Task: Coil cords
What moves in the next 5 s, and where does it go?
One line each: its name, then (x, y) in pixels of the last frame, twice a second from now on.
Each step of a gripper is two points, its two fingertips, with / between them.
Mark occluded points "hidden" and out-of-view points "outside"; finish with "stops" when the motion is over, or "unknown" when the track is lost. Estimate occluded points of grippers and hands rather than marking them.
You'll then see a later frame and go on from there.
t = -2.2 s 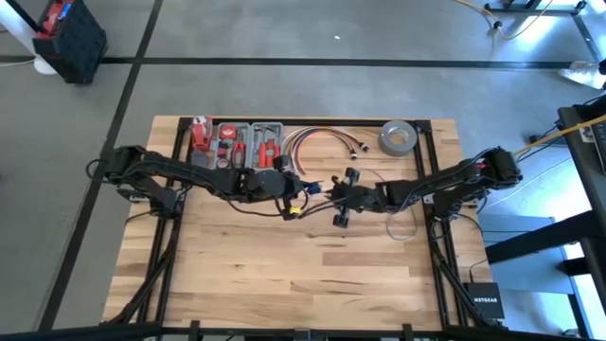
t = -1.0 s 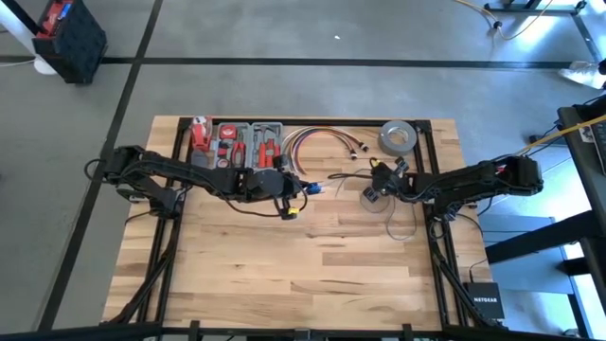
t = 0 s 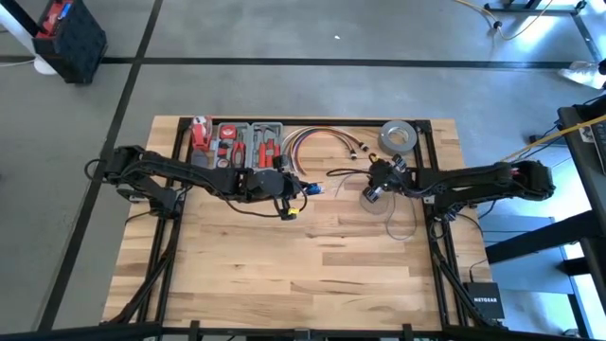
blue cord spool: (312, 189) (312, 189) (312, 190) (310, 194) (305, 210) (303, 211) (305, 201) (310, 183) (311, 178) (312, 179) (311, 185)
robot's left gripper: (308, 184)/(308, 184) (308, 184)/(308, 184) (307, 185)/(307, 185) (308, 185)/(308, 185) (302, 202)/(302, 202) (297, 205)/(297, 205) (302, 197)/(302, 197) (308, 182)/(308, 182) (308, 175)/(308, 175) (307, 177)/(307, 177) (308, 183)/(308, 183)
robot's right gripper: (367, 177)/(373, 170) (354, 179)/(358, 171) (334, 192)/(338, 183) (329, 193)/(330, 186) (341, 174)/(341, 173) (352, 170)/(356, 166) (353, 175)/(361, 164) (345, 172)/(353, 161) (325, 190)/(329, 177) (319, 191)/(323, 180) (325, 180)/(325, 179)

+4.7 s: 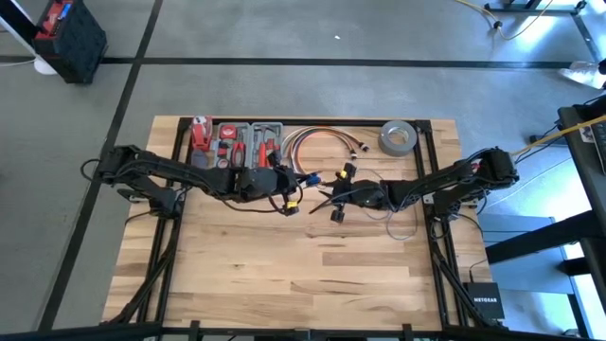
robot's left gripper: (308, 178)/(308, 178) (305, 183)/(305, 183) (305, 173)/(305, 173) (315, 171)/(315, 171) (321, 180)/(321, 180) stops
robot's right gripper: (319, 190)/(321, 184) (331, 173)/(332, 173) (328, 178)/(328, 178) (313, 186)/(313, 186) (310, 192)/(311, 191) (311, 195)/(311, 194) (310, 198)/(311, 194) (315, 203)/(317, 193) (332, 201)/(335, 190) (328, 208)/(329, 198) (318, 206)/(319, 197)

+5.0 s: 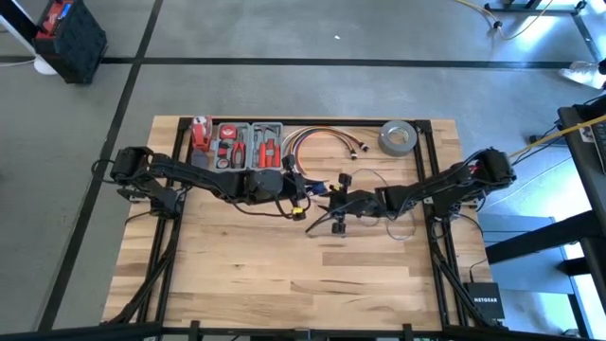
blue cord spool: (317, 188) (313, 201) (310, 214) (309, 203) (309, 191) (309, 182) (310, 181) (310, 183) (300, 187) (298, 183) (312, 177)
robot's left gripper: (321, 183)/(321, 183) (319, 193)/(319, 193) (314, 206)/(314, 206) (315, 203)/(315, 203) (312, 183)/(312, 183) (313, 180)/(313, 180) (314, 179)/(314, 179) (313, 180)/(313, 180) (304, 184)/(304, 184) (297, 175)/(297, 175) (311, 170)/(311, 170)
robot's right gripper: (318, 206)/(319, 197) (321, 198)/(321, 197) (322, 194)/(322, 193) (323, 198)/(325, 192) (339, 193)/(342, 180) (331, 199)/(334, 187) (313, 201)/(316, 190) (312, 193)/(313, 191) (320, 183)/(320, 183) (333, 171)/(333, 171) (323, 181)/(323, 181)

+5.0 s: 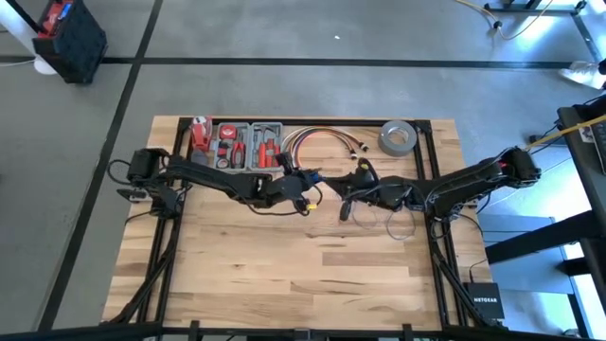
blue cord spool: (312, 177) (320, 181) (320, 181) (323, 183) (324, 183) (321, 189) (318, 195) stops
robot's left gripper: (311, 170)/(311, 170) (320, 176)/(320, 176) (318, 177)/(318, 177) (327, 187)/(327, 187) (330, 182)/(330, 182) (327, 188)/(327, 188) (327, 192)/(327, 192) (321, 187)/(321, 187) stops
robot's right gripper: (323, 181)/(323, 181) (311, 189)/(311, 189) (310, 199)/(310, 198) (309, 199)/(309, 198) (311, 197)/(311, 196) (314, 199)/(315, 196) (329, 201)/(331, 190) (340, 213)/(342, 202) (330, 215)/(330, 205) (328, 211)/(330, 201) (329, 219)/(330, 209)

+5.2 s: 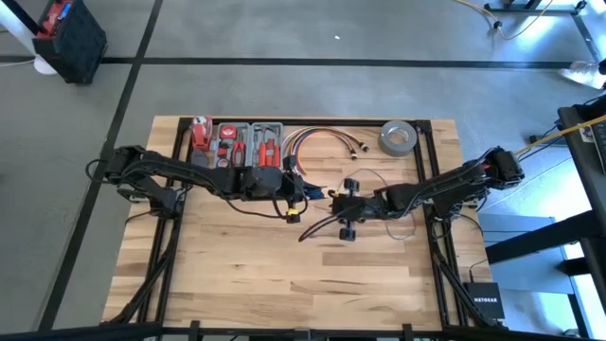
blue cord spool: (314, 192) (311, 203) (314, 187) (319, 180) (323, 180) (318, 189) (315, 196) stops
robot's left gripper: (319, 188)/(319, 188) (315, 197)/(315, 197) (313, 178)/(313, 178) (317, 167)/(317, 167) (326, 177)/(326, 177) (322, 184)/(322, 184) (315, 188)/(315, 188) stops
robot's right gripper: (329, 213)/(330, 207) (346, 190)/(346, 189) (340, 186)/(341, 186) (319, 195)/(319, 195) (313, 195)/(313, 194) (318, 193)/(318, 192) (321, 191)/(322, 190) (327, 207)/(331, 196) (332, 217)/(334, 206) (322, 218)/(322, 208) (328, 207)/(328, 206)

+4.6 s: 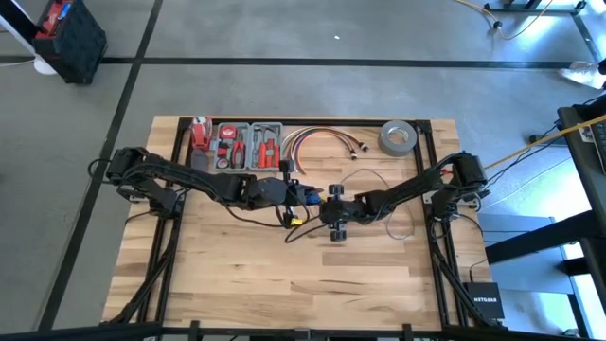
blue cord spool: (312, 196) (311, 198) (309, 196) (306, 180) (312, 171) (314, 172) (313, 177) (312, 183) (309, 186) stops
robot's left gripper: (314, 188)/(314, 188) (312, 189)/(312, 189) (309, 188)/(309, 188) (305, 175)/(305, 175) (311, 167)/(311, 167) (315, 167)/(315, 167) (324, 173)/(324, 173) (313, 181)/(313, 181) (308, 183)/(308, 183) stops
robot's right gripper: (321, 218)/(321, 209) (332, 201)/(332, 200) (355, 175)/(355, 174) (355, 173)/(356, 173) (331, 184)/(332, 184) (312, 190)/(312, 189) (310, 193)/(310, 192) (325, 184)/(325, 183) (326, 184)/(327, 182) (336, 203)/(338, 193) (335, 209)/(336, 199)

